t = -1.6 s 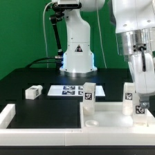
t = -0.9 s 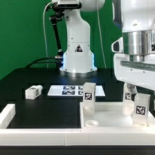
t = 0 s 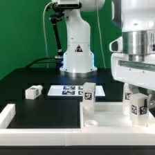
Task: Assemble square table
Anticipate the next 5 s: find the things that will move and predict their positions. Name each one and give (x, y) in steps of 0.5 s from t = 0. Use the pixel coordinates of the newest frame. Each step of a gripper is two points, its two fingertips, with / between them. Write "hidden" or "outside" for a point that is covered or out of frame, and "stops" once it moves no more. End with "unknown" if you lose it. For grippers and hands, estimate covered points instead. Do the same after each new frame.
gripper: (139, 103)/(148, 106) (143, 102)/(145, 106) (143, 101)/(154, 108) (136, 103)/outside (134, 104)/outside (139, 105)/(150, 107) (141, 106)/(144, 109) (137, 106)/(152, 110) (129, 107)/outside (131, 107)/(153, 109) (136, 106)/(145, 109)

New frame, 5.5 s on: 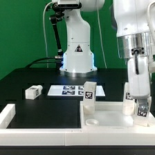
white table leg: (142, 111) (141, 112) (141, 112) (141, 112) (142, 112) (141, 112) (140, 111) (138, 111) (138, 111) (140, 112) (140, 112)
gripper: (145, 106)/(145, 110) (142, 105)/(147, 111) (136, 106)/outside (136, 108)/outside (136, 108)/outside (130, 107)/outside (128, 108)/outside (125, 109)/(151, 107) (131, 108)/(144, 108) (133, 107)/(144, 110) (133, 107)/(140, 110)

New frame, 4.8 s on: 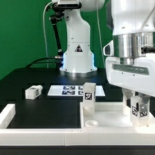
gripper: (133, 107)/(141, 110) (134, 106)/(139, 110) (136, 106)/(132, 110) (137, 103)/(135, 111) (125, 89)/(123, 94) (123, 86)/(120, 90) (99, 85)/(99, 88) (64, 80)/(71, 80) (52, 82)/(68, 82) (25, 87)/(45, 88) (25, 90)/(45, 91)

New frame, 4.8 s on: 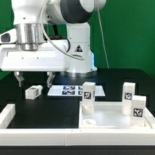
white table leg: (34, 92) (34, 92) (34, 92) (34, 92) (34, 92) (34, 92) (34, 87) (36, 79) (39, 75) (51, 68) (69, 65)
gripper: (25, 87)/(45, 88) (19, 93)/(38, 94) (20, 90)/(38, 91) (21, 89)/(39, 90) (28, 87)/(44, 89) (31, 89)/(38, 90) (31, 89)/(38, 89) (36, 73)/(44, 73) (35, 75)/(43, 76) (51, 66)/(61, 66) (63, 66)/(73, 66)

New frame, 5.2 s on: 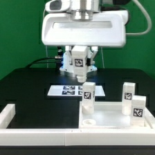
white table leg: (80, 63) (83, 65) (92, 85) (97, 98) (92, 98) (88, 101) (91, 103) (93, 106) (94, 108) stops
white table leg: (128, 99) (128, 99) (128, 99) (128, 99) (128, 99) (128, 98) (126, 98) stops
gripper: (75, 65)/(87, 65) (78, 66)/(90, 67) (86, 87)/(98, 89) (92, 99)/(104, 100) (84, 98)/(97, 100) (81, 103)/(93, 105) (87, 106)/(99, 107) (87, 107)/(99, 109) (80, 106)/(107, 110) (80, 106)/(107, 110) (76, 99)/(104, 101)

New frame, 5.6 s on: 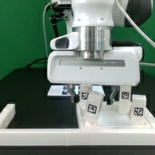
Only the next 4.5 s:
white table leg: (93, 109) (91, 109) (90, 109) stops
white table leg: (86, 99) (86, 99) (86, 99) (89, 99) stops
white table leg: (125, 98) (125, 98) (126, 98) (129, 99) stops
gripper: (78, 103)/(106, 104) (82, 105)/(98, 106) (84, 105)/(93, 107) (86, 104)/(88, 108) (90, 103)/(90, 109) (82, 102)/(97, 109) (81, 105)/(107, 108) (86, 105)/(100, 108) (90, 105)/(93, 109) (93, 106)/(90, 109)

